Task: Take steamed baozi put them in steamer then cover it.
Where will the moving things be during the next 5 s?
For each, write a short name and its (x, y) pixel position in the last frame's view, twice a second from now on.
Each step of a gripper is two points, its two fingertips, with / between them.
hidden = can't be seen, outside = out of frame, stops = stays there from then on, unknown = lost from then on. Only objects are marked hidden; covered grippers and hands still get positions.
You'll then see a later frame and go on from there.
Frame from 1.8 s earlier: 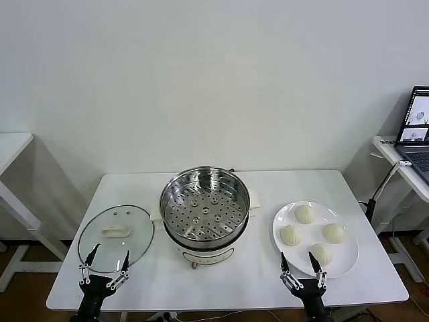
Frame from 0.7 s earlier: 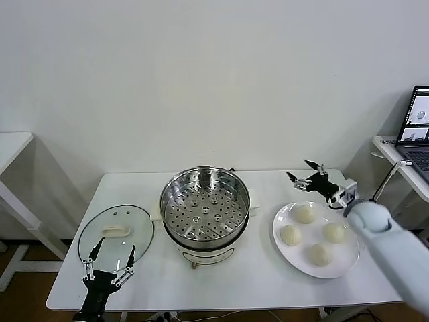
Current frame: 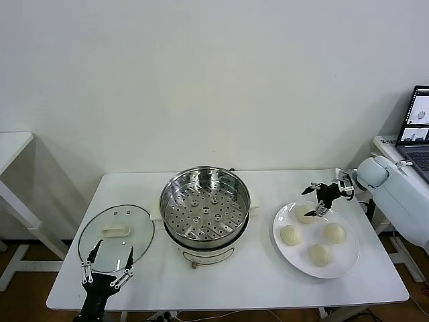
white steamed baozi: (305, 214) (305, 214) (305, 210) (281, 182) (228, 164) (206, 180) (205, 184) (204, 189) stops
robot's left gripper: (100, 242)/(132, 249) (99, 242)/(131, 249) (98, 242)/(130, 248) (100, 239)/(133, 246) (102, 238)/(135, 245) (101, 238)/(134, 244) (98, 237)/(131, 243) stops
robot's right gripper: (309, 199)/(312, 220) (309, 205)/(315, 225) (308, 204)/(314, 219) (272, 167)/(284, 181) (215, 164)/(234, 171) (201, 181)/(220, 184) (199, 190)/(219, 192) (203, 182)/(227, 186) (259, 171)/(277, 189) (291, 209)/(302, 231) (293, 224)/(301, 246)

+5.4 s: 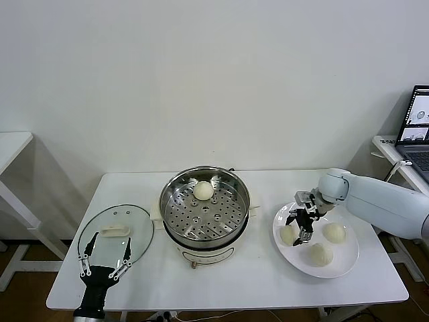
white steamed baozi: (290, 235) (285, 212) (262, 192) (217, 189) (191, 203) (182, 210) stops
robot's left gripper: (96, 234)/(130, 240) (96, 233)/(130, 238) (99, 229)/(132, 234) (98, 228)/(131, 233) (94, 228)/(129, 233) (92, 228)/(127, 232) (93, 227)/(127, 231) (99, 227)/(133, 233) (99, 231)/(133, 236) (94, 230)/(128, 234) (93, 230)/(127, 234)
robot's right gripper: (290, 226)/(297, 246) (290, 214)/(297, 230) (253, 175)/(263, 191) (209, 187)/(220, 202) (189, 198)/(198, 213) (181, 201)/(192, 219) (193, 189)/(206, 210) (272, 183)/(288, 204) (313, 222)/(330, 244) (316, 238)/(330, 261) (317, 245)/(328, 265)

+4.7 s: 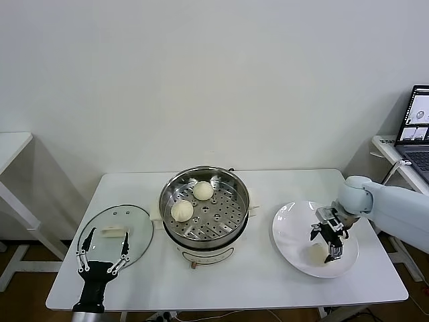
white steamed baozi: (320, 254) (320, 253) (292, 206) (240, 194) (217, 215) (211, 228) stops
robot's left gripper: (93, 230)/(127, 234) (93, 229)/(127, 234) (95, 229)/(129, 234) (97, 229)/(131, 234) (98, 230)/(132, 234) (97, 229)/(131, 234) (96, 228)/(130, 232) (100, 227)/(133, 232) stops
robot's right gripper: (316, 241)/(329, 264) (316, 244)/(327, 262) (287, 198)/(300, 214) (225, 190)/(246, 197) (207, 221)/(229, 218) (203, 232)/(227, 225) (205, 209)/(232, 208) (277, 167)/(294, 187) (326, 201)/(336, 223) (336, 220)/(344, 242) (336, 222)/(343, 244)

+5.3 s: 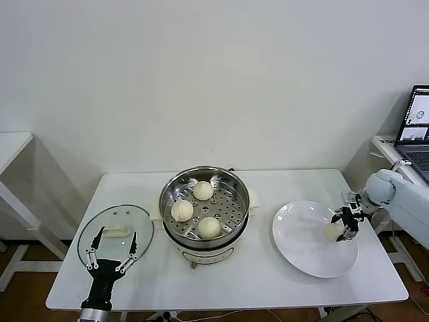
white steamed baozi: (333, 231) (326, 213) (271, 180) (237, 186) (230, 196) (227, 203) stops
robot's left gripper: (102, 229)/(135, 234) (105, 226)/(138, 232) (107, 225)/(140, 231) (106, 224)/(138, 230) (104, 225)/(137, 230) (102, 225)/(135, 230) (103, 224)/(136, 230) (98, 219)/(130, 225) (90, 210)/(120, 218) (93, 214)/(113, 226) (102, 225)/(114, 239)
robot's right gripper: (336, 224)/(341, 242) (325, 204)/(331, 220) (271, 173)/(280, 190) (238, 178)/(248, 194) (229, 190)/(239, 205) (227, 196)/(238, 212) (226, 192)/(239, 211) (213, 156)/(218, 182) (260, 116)/(240, 135) (314, 157)/(288, 163) (322, 187)/(297, 188)

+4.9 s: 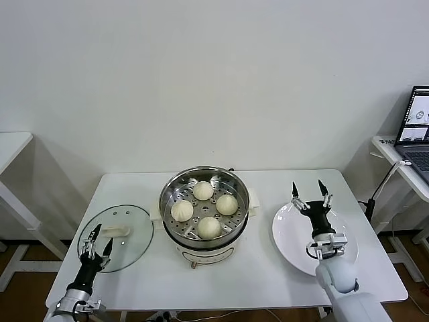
glass lid with white handle: (116, 239) (116, 239) (116, 238) (116, 238) (115, 237) (124, 230) (148, 214) (172, 198) (187, 194) (197, 198) (204, 201)
robot's left gripper: (100, 225)/(113, 239) (106, 221)/(116, 235) (108, 216)/(117, 230) (110, 211)/(118, 226) (113, 215)/(117, 222) (110, 215)/(111, 217) (84, 177)/(86, 178) (148, 165)/(150, 167) (193, 170)/(194, 173) (205, 175)/(206, 178) (206, 177)/(206, 180)
robot's right gripper: (322, 183)/(296, 185) (321, 197)/(296, 198) (322, 201)/(296, 202) (321, 202)/(295, 203) (320, 200)/(295, 202) (320, 199)/(294, 200) (319, 197)/(293, 198) (321, 198)/(296, 199) stops

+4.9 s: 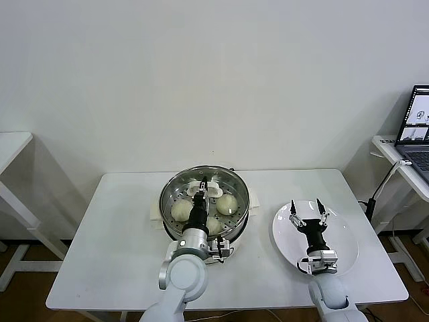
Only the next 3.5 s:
robot's left gripper: (206, 177)/(206, 180) (206, 179)/(206, 182) (206, 180)/(206, 184) (202, 176)/(204, 191) (168, 173)/(178, 194) (109, 189)/(137, 203) (96, 211)/(126, 219) unknown
robot's right gripper: (320, 201)/(295, 202) (320, 201)/(295, 202) (320, 201)/(295, 202) (320, 200)/(295, 201) (321, 202)/(295, 203) (325, 210)/(299, 208) (326, 220)/(300, 218) unknown

